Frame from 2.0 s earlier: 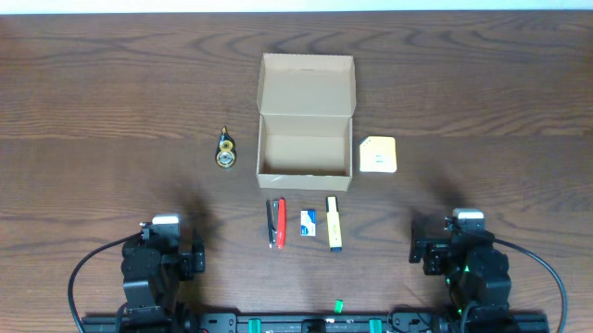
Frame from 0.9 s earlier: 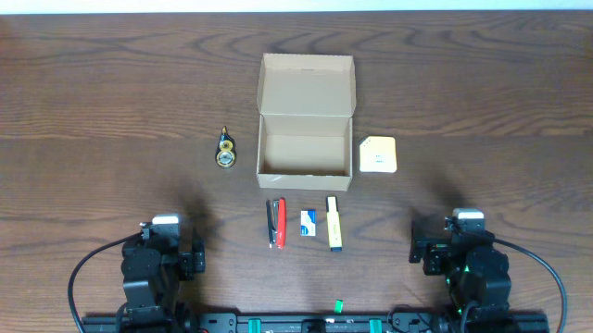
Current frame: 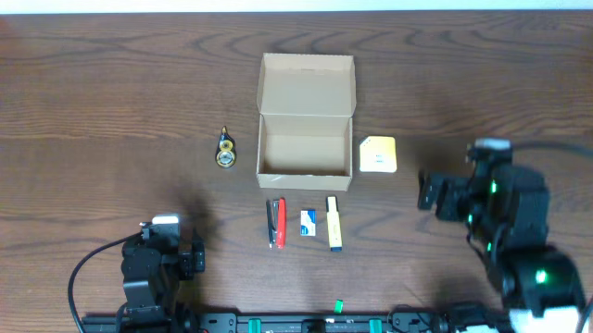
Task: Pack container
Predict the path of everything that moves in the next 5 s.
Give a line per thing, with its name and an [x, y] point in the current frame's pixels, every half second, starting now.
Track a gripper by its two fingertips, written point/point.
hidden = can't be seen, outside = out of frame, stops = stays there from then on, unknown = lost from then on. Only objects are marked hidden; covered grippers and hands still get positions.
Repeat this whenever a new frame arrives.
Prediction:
yellow sticky note pad: [378, 154] [378, 154] [378, 154] [378, 154] [378, 154] [378, 154] [379, 156] [383, 161] [386, 153] [379, 142] [332, 130]
robot's right gripper: [422, 167]/[473, 172] [415, 128]/[466, 134] [396, 115]/[442, 122] [391, 114]/[437, 122] [365, 136]/[408, 134] [363, 145]/[404, 144] [361, 154]/[400, 152] [369, 159]/[395, 158] [377, 155]/[406, 154] [352, 136]/[384, 130] [314, 125]/[343, 119]

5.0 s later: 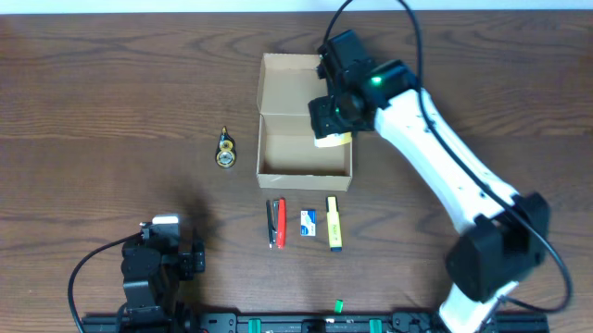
yellow sticky note pad: [332, 130] [323, 148] [320, 154] stops
yellow highlighter: [334, 224] [334, 224] [334, 224] [334, 224] [334, 224] [334, 224] [334, 224] [334, 224] [335, 225] [349, 233] [358, 237]
robot's right gripper: [314, 125]/[343, 119] [308, 144]/[335, 138] [302, 145]/[338, 138] [290, 129]/[327, 120] [340, 138]/[395, 127] [351, 223]/[400, 221] [335, 220]/[374, 237] [326, 219]/[360, 237] [333, 228]/[347, 236] [351, 248]/[357, 251] [339, 204]/[346, 206]

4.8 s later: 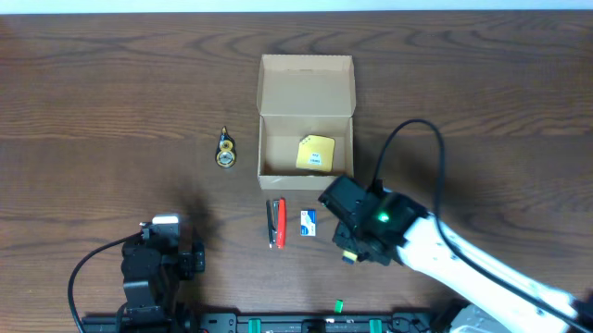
yellow highlighter: [358, 237] hidden hidden [339, 152] hidden hidden hidden [340, 155] stops
robot's right gripper: [352, 240]/[359, 243] [331, 149]/[339, 150] [328, 153]/[335, 154] [319, 153]/[337, 153] [316, 138]/[337, 138] [326, 213]/[355, 213] [299, 230]/[341, 243] [294, 224]/[332, 242] [296, 223]/[328, 239] [300, 224]/[324, 236] [306, 229]/[318, 234]

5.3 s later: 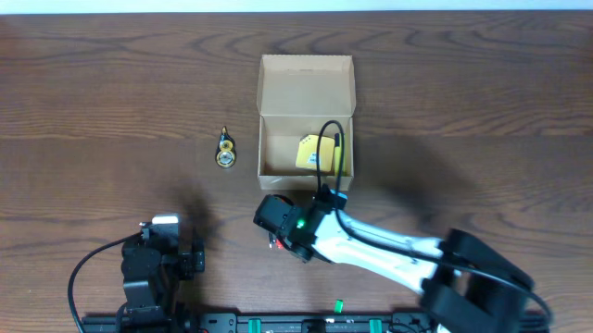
robot's right gripper: [311, 236]/[323, 241] [297, 190]/[312, 193] [329, 141]/[341, 143] [312, 153]/[347, 152] [285, 109]/[336, 102] [382, 182]/[441, 170] [405, 210]/[460, 205] [415, 214]/[464, 215] [418, 219]/[464, 224] stops

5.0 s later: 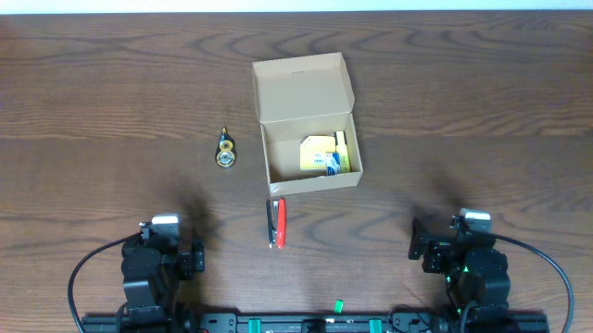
black and yellow correction tape: [225, 150] [225, 150] [225, 150] [225, 150] [225, 150] [225, 150] [225, 150] [224, 152] [211, 132] [237, 115] [273, 130]
robot's left gripper: [146, 231]/[193, 232] [122, 196]/[175, 189] [148, 152]/[194, 147] [169, 161]/[211, 155] [188, 134]/[228, 132] [198, 144]/[237, 143] [201, 153]/[240, 152] [219, 153]/[229, 153] [206, 132]/[217, 131] [220, 103]/[232, 103] [290, 129]/[302, 133]

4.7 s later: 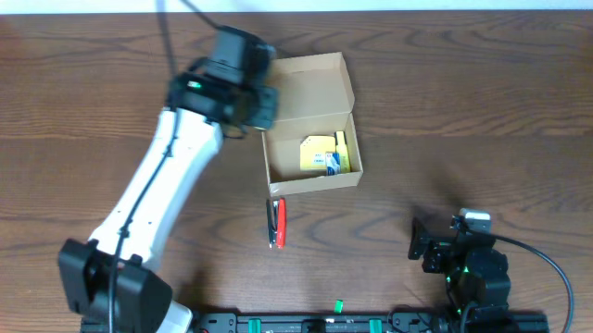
black and yellow correction tape: [260, 113] [282, 141] [290, 158] stops
robot's left gripper: [264, 106]/[276, 109] [290, 139]/[300, 142] [285, 150]/[311, 158] [269, 116]/[313, 127] [209, 143]/[263, 147] [233, 212]/[276, 218] [261, 225]/[306, 219] [259, 233]/[296, 210] [260, 245]/[297, 222] [260, 251]/[297, 228] [260, 249]/[298, 231]

